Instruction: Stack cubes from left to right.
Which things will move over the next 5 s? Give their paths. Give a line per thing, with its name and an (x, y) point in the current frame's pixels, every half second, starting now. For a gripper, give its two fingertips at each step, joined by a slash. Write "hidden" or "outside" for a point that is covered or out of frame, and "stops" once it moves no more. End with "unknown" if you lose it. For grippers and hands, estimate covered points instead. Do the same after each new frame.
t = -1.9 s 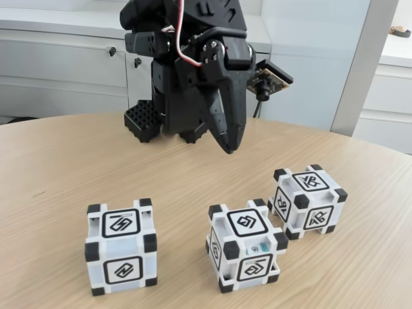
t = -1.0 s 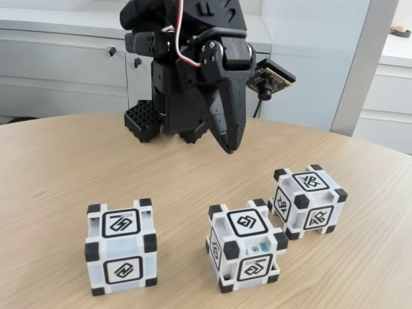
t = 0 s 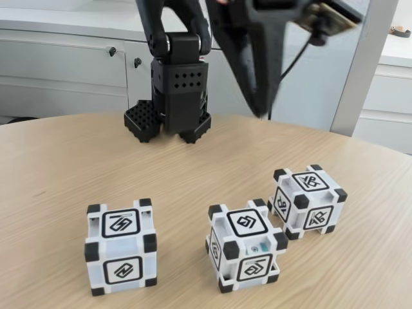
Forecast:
white cube with crossed symbols: (308, 201) (308, 201) (308, 201) (308, 201) (271, 178) (233, 154) (197, 145) (161, 157) (125, 170) (103, 180) (104, 187)
black robot gripper: (262, 115)/(257, 115) (287, 185)/(257, 157) (343, 171)/(276, 137) (330, 223)/(277, 167) (286, 198)/(249, 153) (241, 173)/(220, 140) (198, 164)/(191, 136) (156, 181)/(161, 147) (115, 197)/(130, 158) (114, 212)/(127, 167) (175, 222)/(165, 171)

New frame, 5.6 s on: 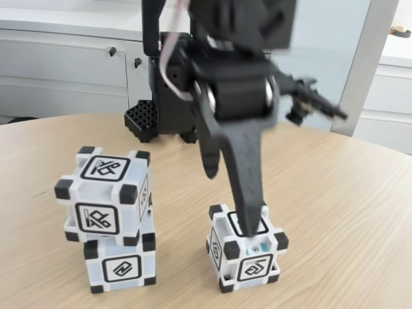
white cube with teal marks: (246, 245) (241, 243) (252, 256) (258, 201) (239, 122) (187, 100) (135, 79) (102, 110) (89, 125) (93, 130) (95, 132)
black robot gripper: (249, 235)/(211, 177) (238, 277)/(210, 216) (239, 286)/(216, 233) (247, 210)/(216, 178) (223, 111)/(197, 104) (157, 82)/(154, 79) (92, 52)/(111, 55) (54, 96)/(79, 86) (39, 114)/(66, 99) (45, 110)/(70, 98) (111, 83)/(126, 81)

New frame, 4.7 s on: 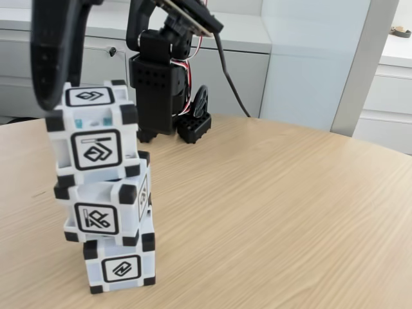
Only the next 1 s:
black robot gripper: (47, 109)/(71, 98) (181, 76)/(182, 73) (217, 146)/(213, 140)

